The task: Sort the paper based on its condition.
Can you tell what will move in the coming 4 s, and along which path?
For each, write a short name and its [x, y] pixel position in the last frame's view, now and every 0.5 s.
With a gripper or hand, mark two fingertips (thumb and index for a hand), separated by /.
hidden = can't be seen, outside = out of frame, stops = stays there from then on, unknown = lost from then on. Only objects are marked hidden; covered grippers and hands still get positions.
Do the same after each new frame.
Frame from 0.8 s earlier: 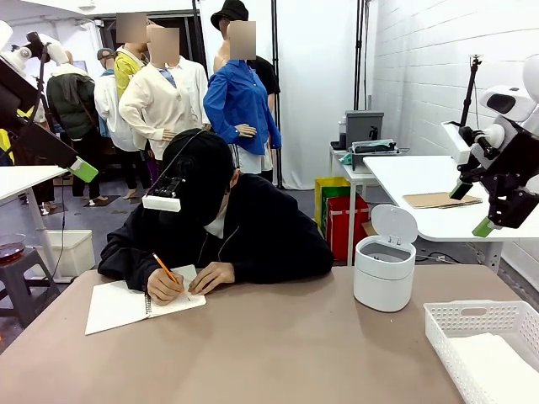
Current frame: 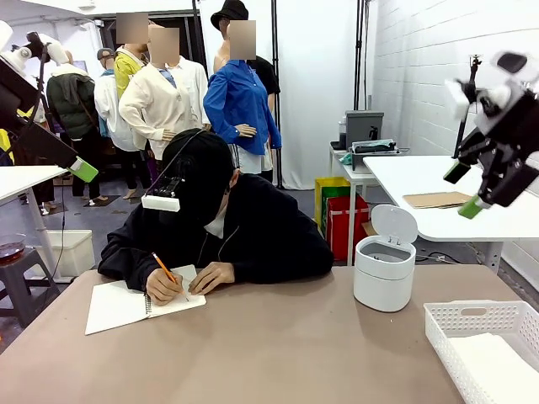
orange pencil: [171, 277] [166, 278] [165, 279] [166, 278] [165, 278] [164, 278] [163, 277] [163, 277] [154, 278]
hand on the left: [180, 282]/[181, 290] [176, 284]/[177, 290] [176, 284]/[177, 291] [176, 284]/[176, 292] [175, 284]/[175, 291] [174, 284]/[174, 291] [174, 284]/[173, 291] [173, 284]/[171, 291] [163, 282]/[166, 289]
robot's right gripper: [450, 184]/[464, 216] [418, 158]/[407, 174] [361, 116]/[339, 126] [342, 125]/[322, 136] [338, 153]/[325, 167] [339, 156]/[328, 170] stops

